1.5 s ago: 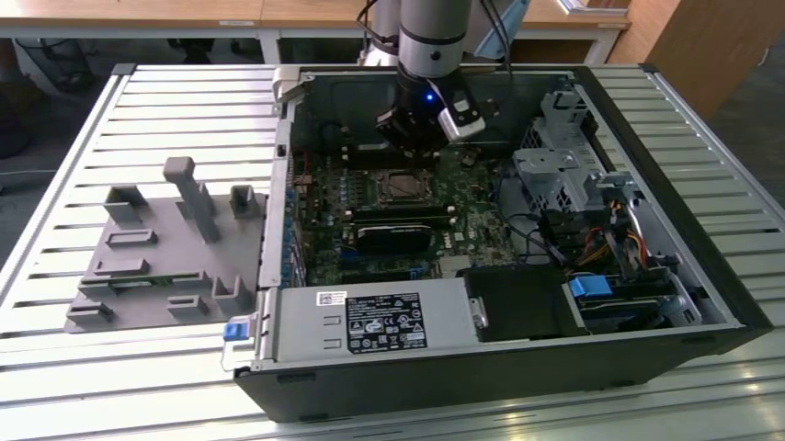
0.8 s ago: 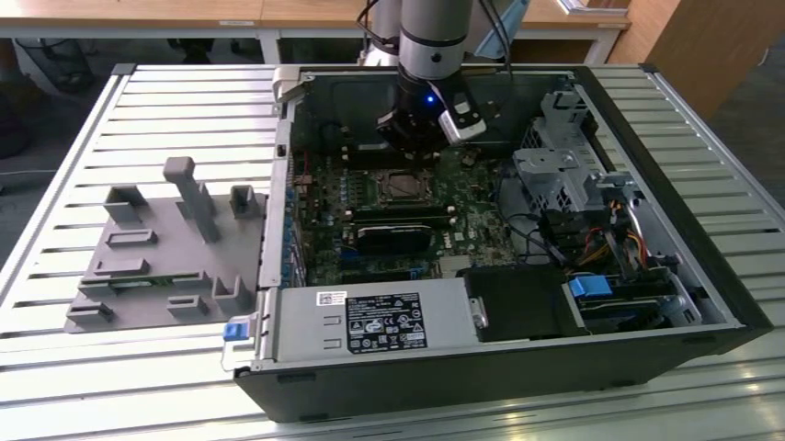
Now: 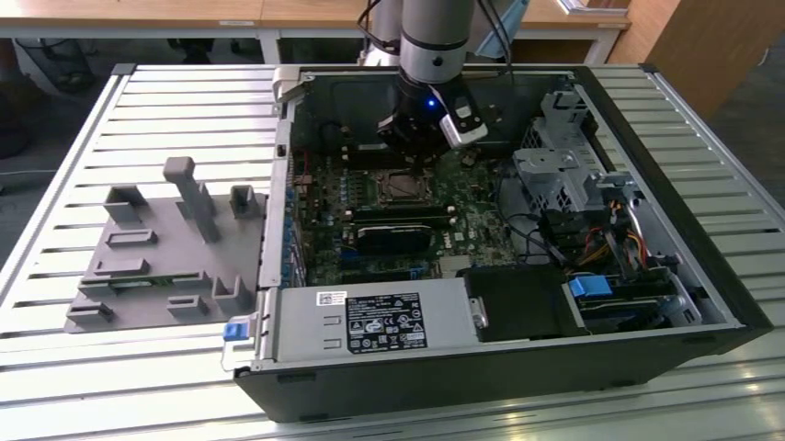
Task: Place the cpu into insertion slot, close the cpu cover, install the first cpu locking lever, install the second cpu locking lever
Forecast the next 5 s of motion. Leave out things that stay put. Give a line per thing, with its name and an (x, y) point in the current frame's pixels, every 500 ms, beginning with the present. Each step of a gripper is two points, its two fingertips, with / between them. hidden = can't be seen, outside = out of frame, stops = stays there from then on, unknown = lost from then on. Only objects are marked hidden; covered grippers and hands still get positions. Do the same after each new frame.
gripper: (416, 178)/(416, 178) (416, 180)/(416, 180) (417, 181)/(416, 181) (417, 179)/(416, 179) (417, 175)/(417, 175) (418, 179)/(418, 179) (419, 184)/(419, 184) (420, 188)/(420, 188) (421, 191)/(420, 191) stops

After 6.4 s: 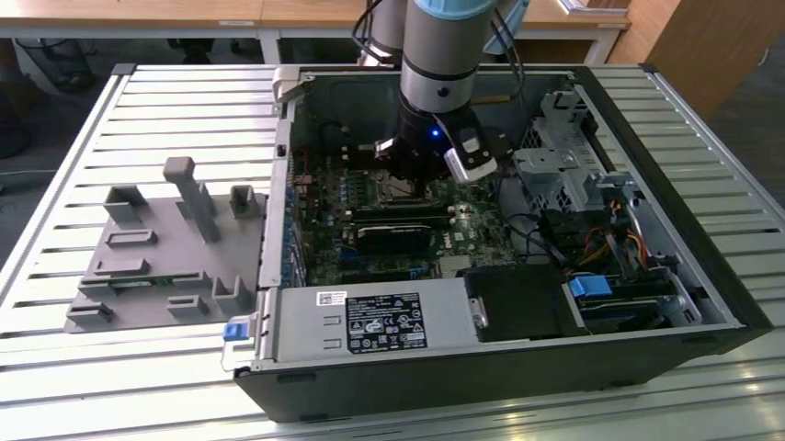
metal cpu locking lever: (426, 194) (423, 194) (420, 195) (417, 196) (415, 196) (415, 197) (414, 198) stops
gripper: (417, 200)/(417, 200) (411, 202)/(411, 202) (406, 203)/(405, 203) (404, 204)/(404, 204) (403, 204)/(403, 204) (402, 205)/(402, 205) (402, 206)/(401, 206) (400, 207)/(399, 207) (395, 207)/(395, 207) stops

